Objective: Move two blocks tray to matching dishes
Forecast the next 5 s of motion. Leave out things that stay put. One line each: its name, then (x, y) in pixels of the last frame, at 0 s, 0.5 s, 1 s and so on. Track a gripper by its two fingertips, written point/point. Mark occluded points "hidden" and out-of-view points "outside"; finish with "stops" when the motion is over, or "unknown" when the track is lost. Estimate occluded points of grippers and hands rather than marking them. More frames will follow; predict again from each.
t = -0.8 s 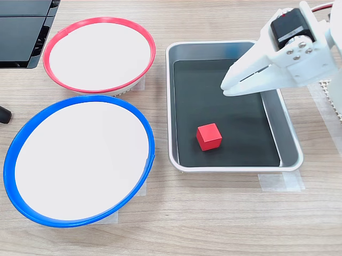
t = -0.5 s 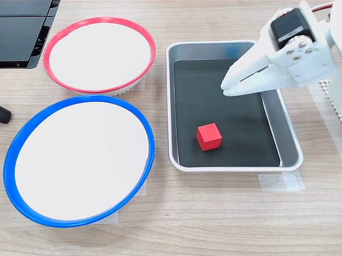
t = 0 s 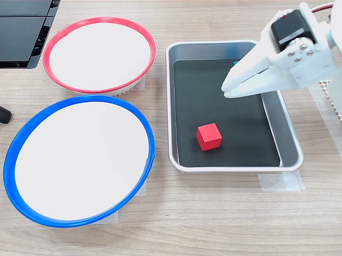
red cube: (209, 137) (209, 137) (213, 136) (211, 126) (147, 72) (98, 62) (89, 71) stops
blue cube: (242, 71) (242, 71) hidden hidden (242, 71) (242, 71) (241, 70) (240, 67) (231, 67) (88, 131) (81, 161)
gripper: (233, 80)/(233, 80) (247, 87)/(239, 86) (223, 125)/(201, 130) (218, 131)/(209, 134) (148, 27)/(140, 25) (128, 39)/(108, 39) (245, 46)/(245, 52) (238, 54)/(242, 72) (231, 64)/(231, 69) (107, 103)/(100, 106) (96, 115)/(86, 119)

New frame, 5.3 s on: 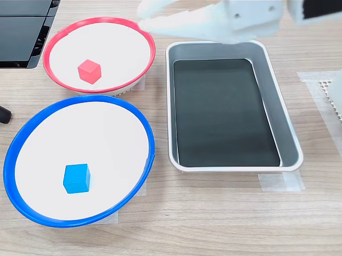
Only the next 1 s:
gripper: (141, 2)/(141, 2) (226, 72)/(226, 72) (233, 79)/(233, 79)

